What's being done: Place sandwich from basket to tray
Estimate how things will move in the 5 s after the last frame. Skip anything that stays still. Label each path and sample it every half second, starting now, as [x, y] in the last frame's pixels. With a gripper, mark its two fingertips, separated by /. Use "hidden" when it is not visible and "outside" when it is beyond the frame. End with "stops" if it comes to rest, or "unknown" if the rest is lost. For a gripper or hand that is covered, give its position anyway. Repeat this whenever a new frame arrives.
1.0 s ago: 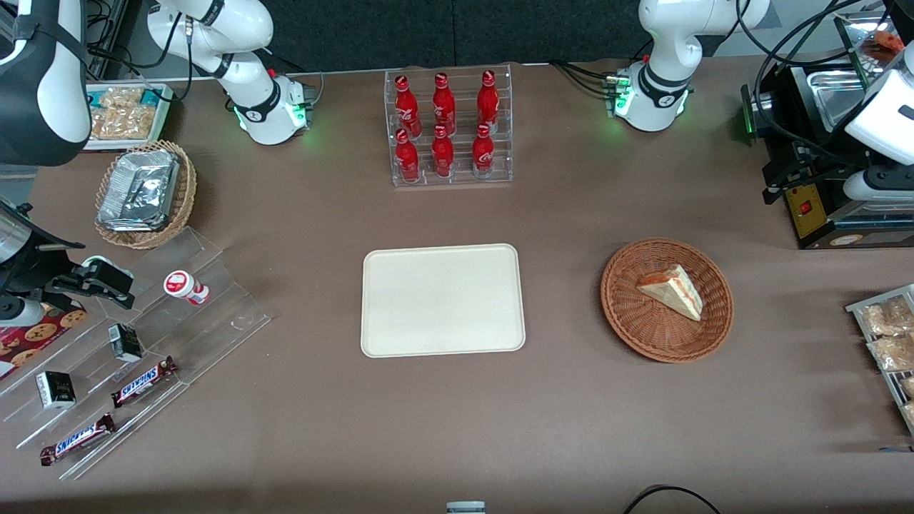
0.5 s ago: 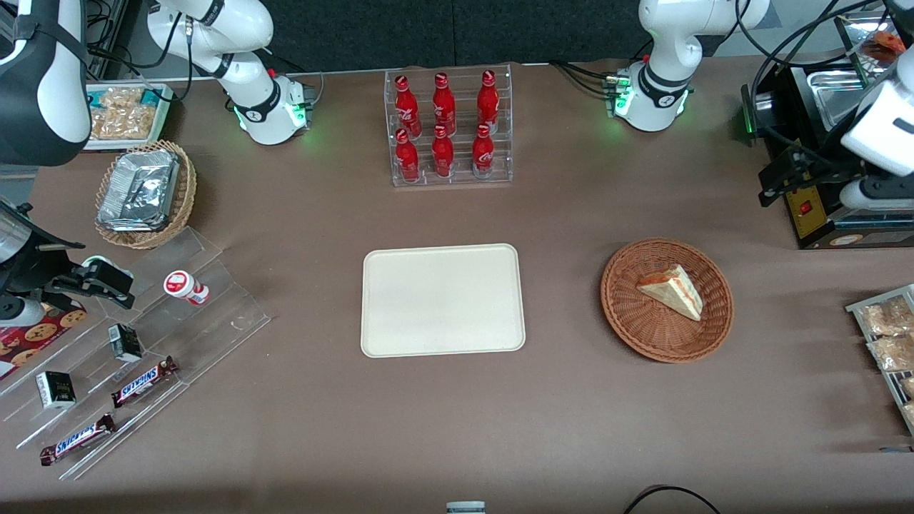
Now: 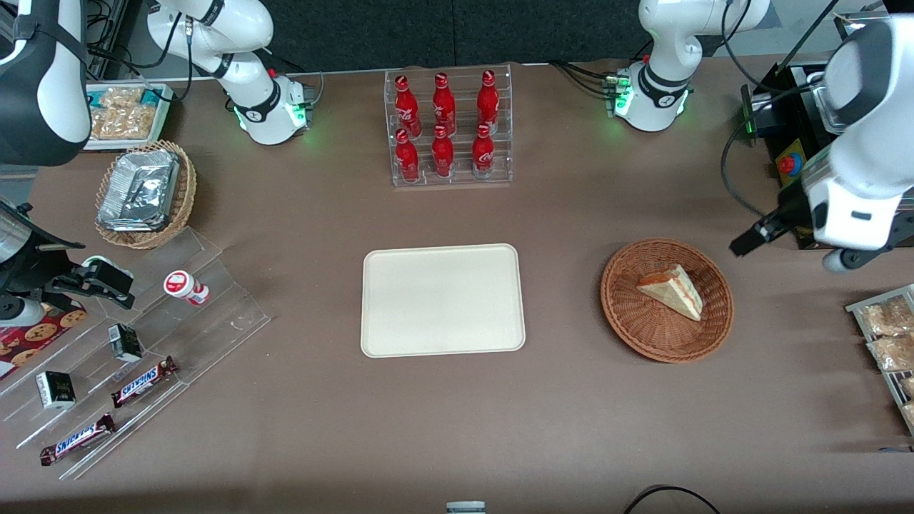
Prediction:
triangular wrapped sandwich: [674, 291] [674, 291] [674, 291] [674, 291] [675, 293] [645, 292] [586, 287] [526, 282] [465, 295] [447, 307] [438, 302]
gripper: [737, 249]/[778, 223] [704, 277]/[730, 245] [679, 289]/[698, 257] [665, 296]/[682, 266] [663, 295]/[674, 276] [657, 292]/[661, 285] [608, 283]/[613, 279] [511, 264]/[518, 261] [460, 276]/[468, 275] [444, 293]/[451, 293] [431, 291]/[447, 291]

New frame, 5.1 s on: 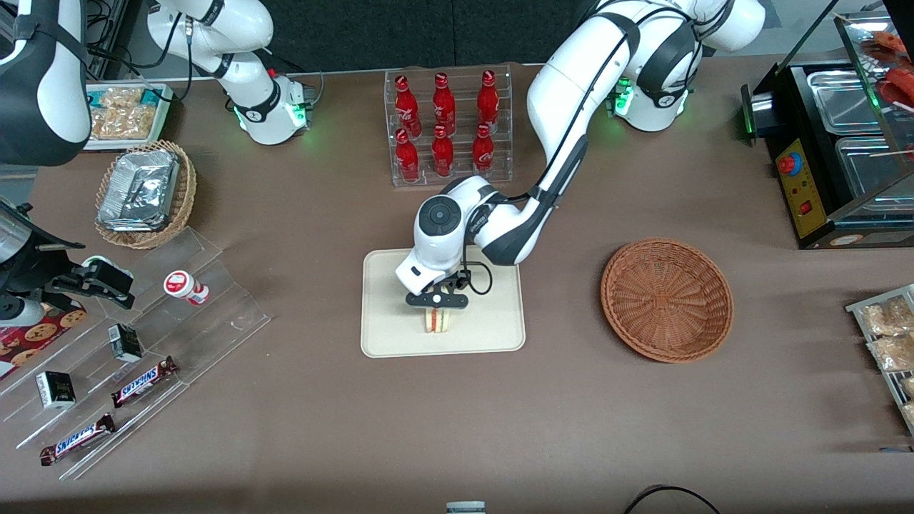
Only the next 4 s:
gripper: [428, 290]/[448, 291] [414, 289]/[453, 291] [450, 276]/[495, 277] [573, 250]/[621, 253] [683, 211]/[733, 212] [727, 196]/[784, 193] [735, 196]/[794, 193] [751, 198]/[810, 193] [741, 200]/[800, 197]

